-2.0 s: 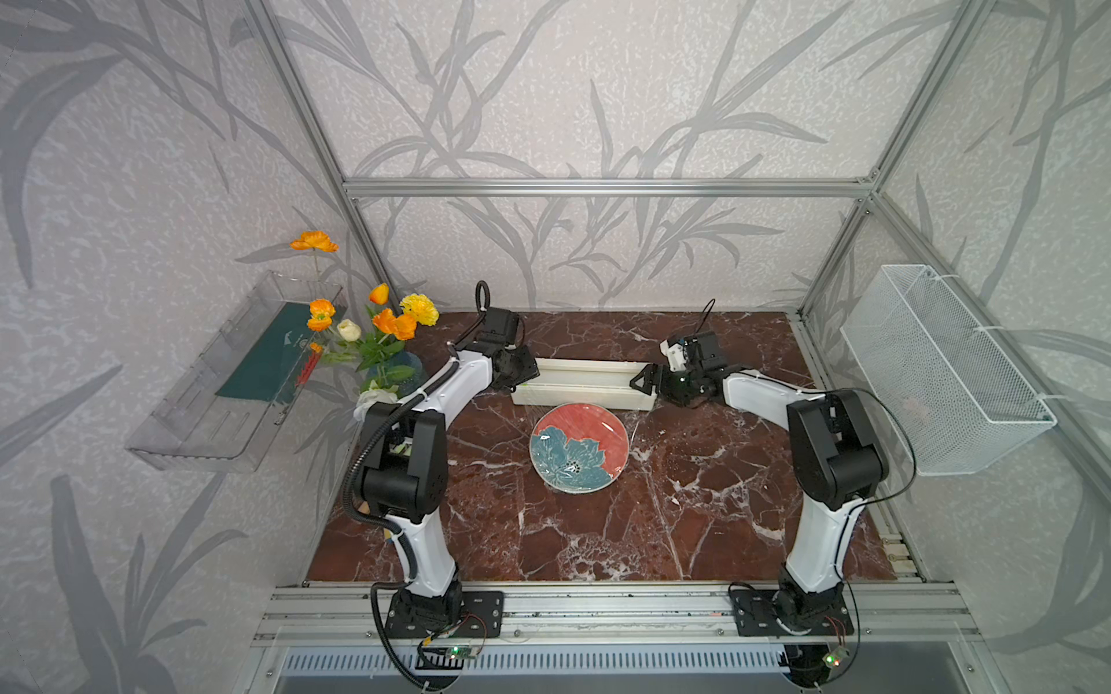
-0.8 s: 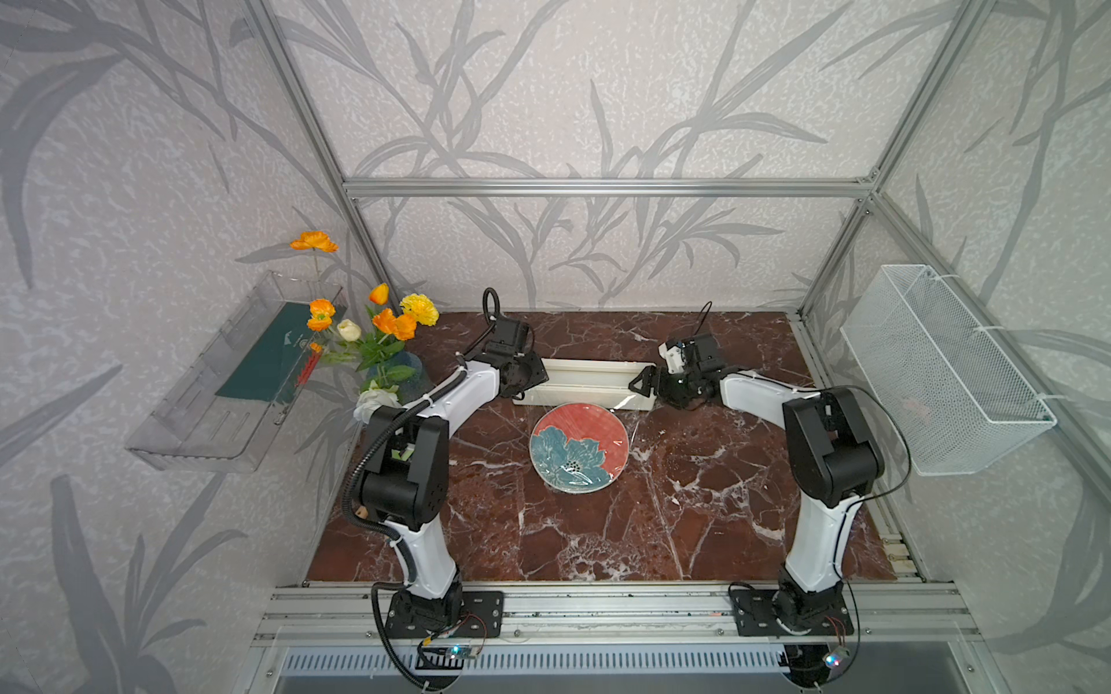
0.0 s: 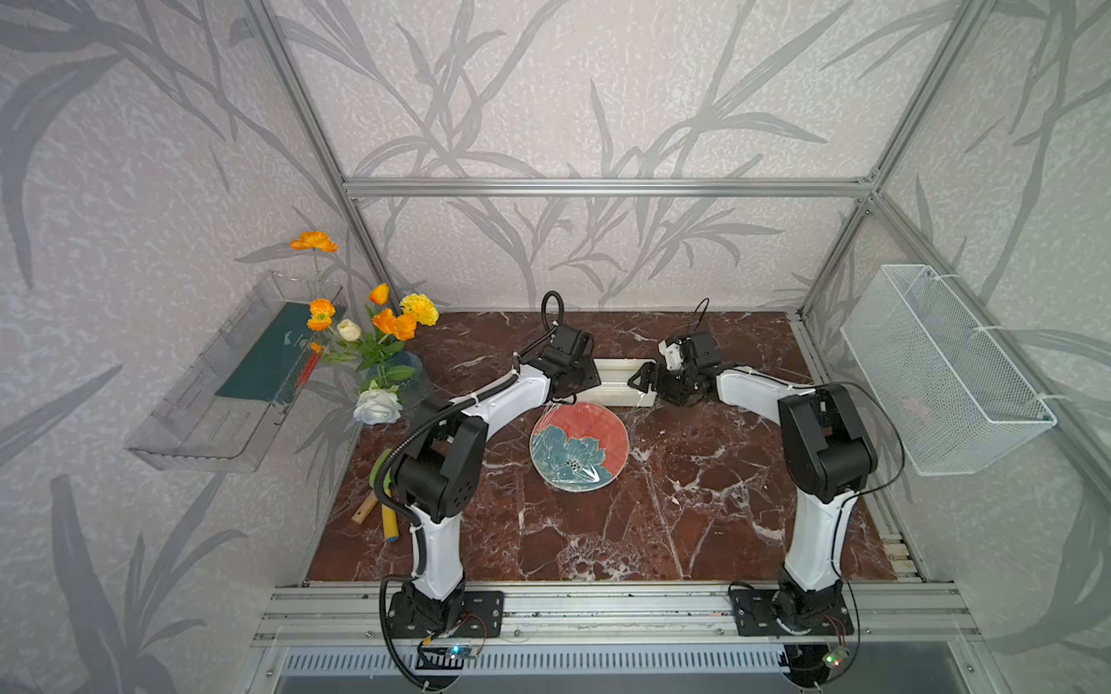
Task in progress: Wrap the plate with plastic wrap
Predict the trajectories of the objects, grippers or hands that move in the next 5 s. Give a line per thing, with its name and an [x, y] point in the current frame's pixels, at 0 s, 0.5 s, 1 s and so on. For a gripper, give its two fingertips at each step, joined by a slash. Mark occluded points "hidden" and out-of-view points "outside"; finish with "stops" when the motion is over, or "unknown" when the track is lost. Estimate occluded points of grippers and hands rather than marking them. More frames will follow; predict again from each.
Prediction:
green slide cutter: hidden hidden [616, 383] hidden hidden hidden hidden hidden hidden [651, 380] hidden
robot's left gripper: [580, 383]/[599, 375] [612, 380]/[630, 373] [561, 358]/[579, 349] [545, 371]/[562, 361] [540, 375]/[557, 364] [541, 374]/[557, 364] [541, 374]/[557, 364] [538, 375]/[553, 365] [536, 375]/[551, 364] [521, 391]/[538, 378] [529, 387]/[544, 375]
robot's right gripper: [627, 383]/[650, 394] [627, 383]/[651, 393] [630, 380]/[659, 382] [598, 382]/[630, 371] [610, 390]/[643, 376] [604, 377]/[637, 365] [609, 380]/[642, 366] [627, 379]/[661, 368] [647, 378]/[682, 371] [646, 391]/[679, 391] [624, 387]/[649, 394]

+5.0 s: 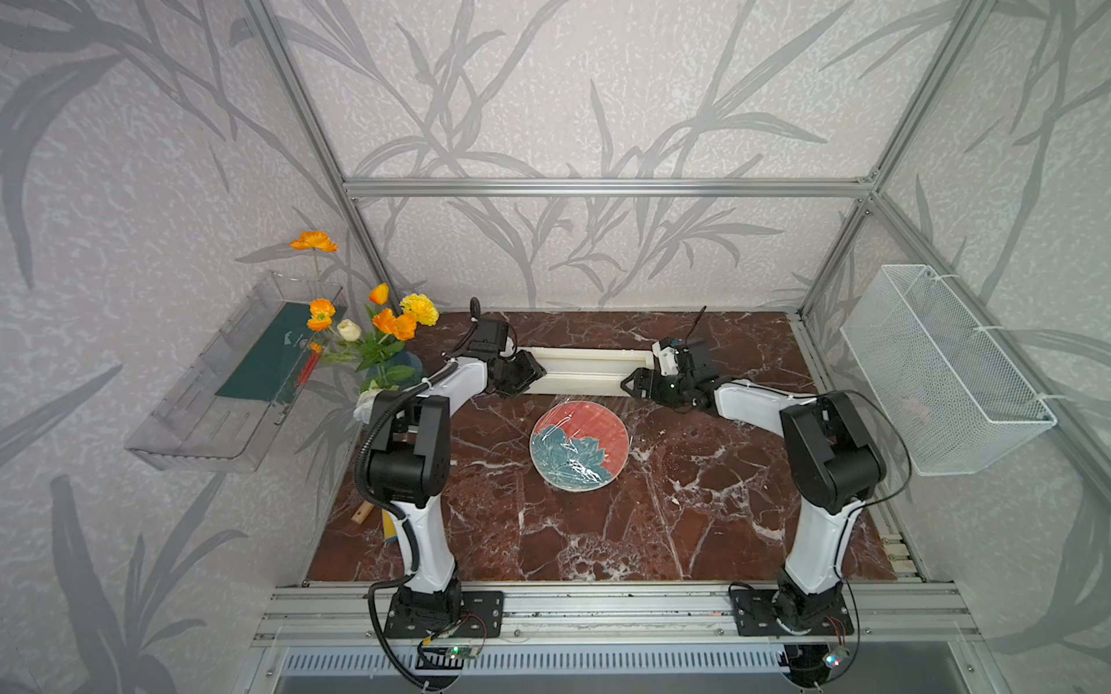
white plastic wrap dispenser: [585, 371] [582, 345] stops
robot's left gripper: [530, 384]/[545, 372] [533, 358]/[547, 347] [548, 388]/[563, 382] [558, 401]/[565, 399] [560, 401]/[561, 401] [551, 394]/[552, 394] [546, 395]/[546, 394] [552, 396]/[565, 392] [554, 398]/[569, 393] stops
robot's right gripper: [622, 385]/[648, 392] [621, 353]/[644, 362] [638, 401]/[660, 409] [632, 401]/[651, 410] [628, 401]/[645, 408] [615, 396]/[624, 401] [614, 402]/[624, 407] [605, 402]/[617, 408] [609, 405]/[610, 406] [621, 402]/[622, 403] [620, 421]/[621, 421]

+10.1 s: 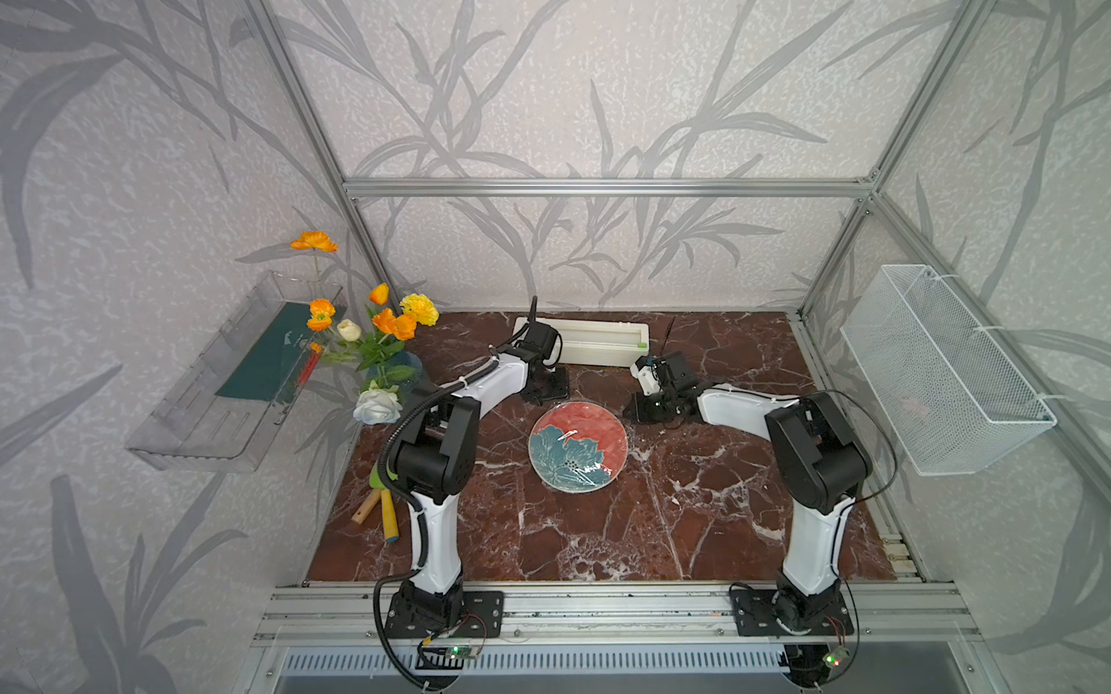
robot's left gripper: [551, 396]/[569, 393] [555, 400]/[567, 399] [553, 406]/[555, 406] [552, 406]/[553, 406] [547, 406]/[547, 406] [540, 392]/[540, 391] [530, 397]/[531, 396] [527, 400]/[527, 400] [510, 381]/[526, 379] [541, 403]/[556, 402] [535, 414]/[550, 413]
robot's right gripper: [623, 414]/[624, 414] [623, 415]/[624, 415] [623, 416]/[624, 416] [623, 416]/[624, 416] [621, 410]/[622, 410] [617, 396]/[619, 396] [621, 407]/[622, 407] [620, 411]/[624, 410] [631, 404]/[645, 403] [629, 455]/[642, 458] [613, 453]/[626, 458]

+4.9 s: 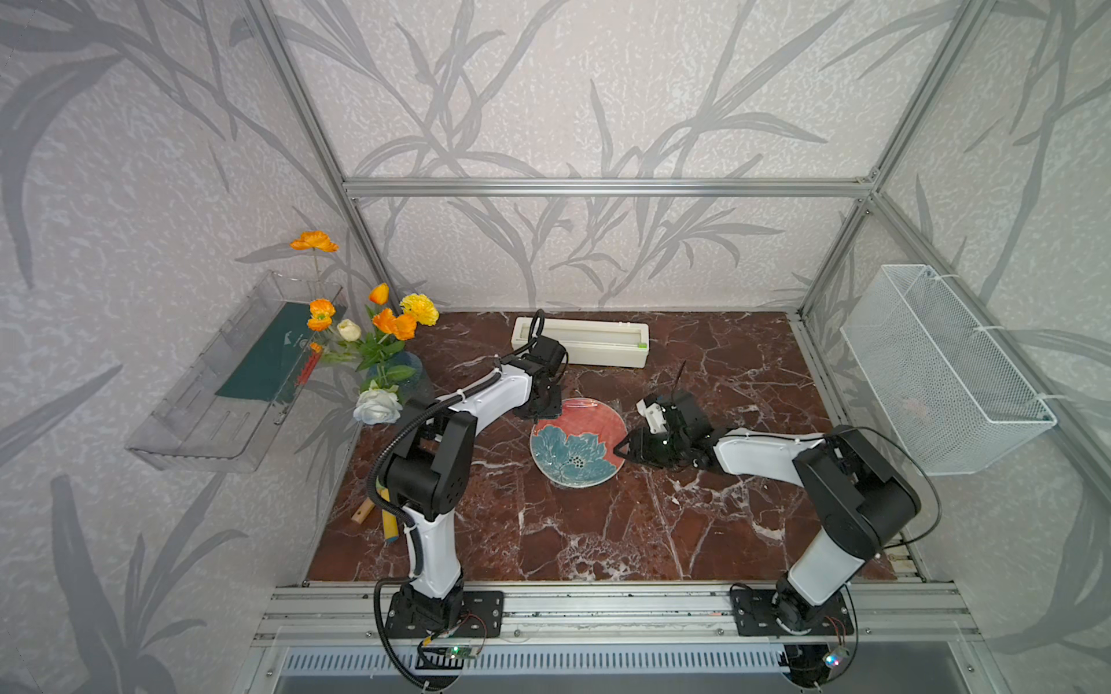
red and teal plate: [580, 442] [582, 441] [585, 439] [594, 425] [594, 422] [595, 418] [595, 416] [595, 416] [593, 412] [591, 401] [591, 392]
clear plastic wrap sheet: [580, 441] [582, 439] [585, 437] [594, 423] [594, 420] [595, 417] [595, 415] [595, 415] [593, 411] [591, 400] [591, 392]
robot's left gripper: [535, 412]/[550, 412] [539, 420]/[554, 418] [545, 425]/[559, 420] [546, 399]/[563, 393] [547, 395]/[562, 390] [549, 398]/[563, 394] [556, 400]/[568, 395] [557, 401]/[570, 394] [556, 398]/[569, 389] [562, 392]/[574, 382] [564, 381]/[567, 379]
robot's right gripper: [613, 452]/[626, 456] [604, 453]/[617, 458] [600, 440]/[608, 446] [613, 425]/[617, 429] [615, 420]/[619, 424] [615, 417]/[618, 421] [615, 418]/[618, 422] [615, 417]/[618, 421] [613, 412]/[615, 416] [607, 399]/[609, 403] [608, 395]/[610, 401]

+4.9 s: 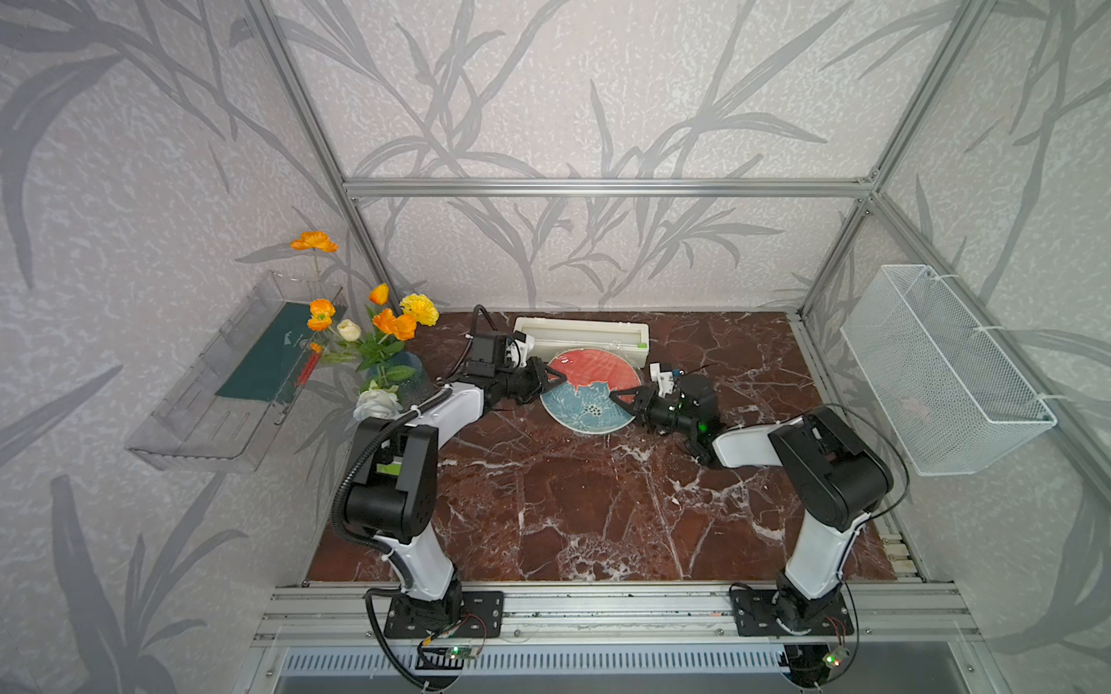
red and teal plate: [590, 390] [592, 399] [590, 412] [593, 415] [594, 413] [593, 406] [591, 403] [590, 405] [590, 406] [589, 400] [583, 415]
clear plastic wrap sheet: [590, 390] [592, 399] [590, 412] [593, 415] [594, 413] [593, 406] [591, 403] [590, 405] [590, 406] [589, 400] [583, 415]
robot's right gripper: [609, 395]/[611, 400] [619, 391]/[624, 403] [633, 352]/[646, 357] [607, 359]/[621, 363] [610, 378]/[621, 383] [609, 394]/[617, 401] [632, 378]/[641, 388] [617, 382]/[628, 391] [621, 388]/[637, 394] [610, 390]/[619, 397] [607, 394]/[608, 396]

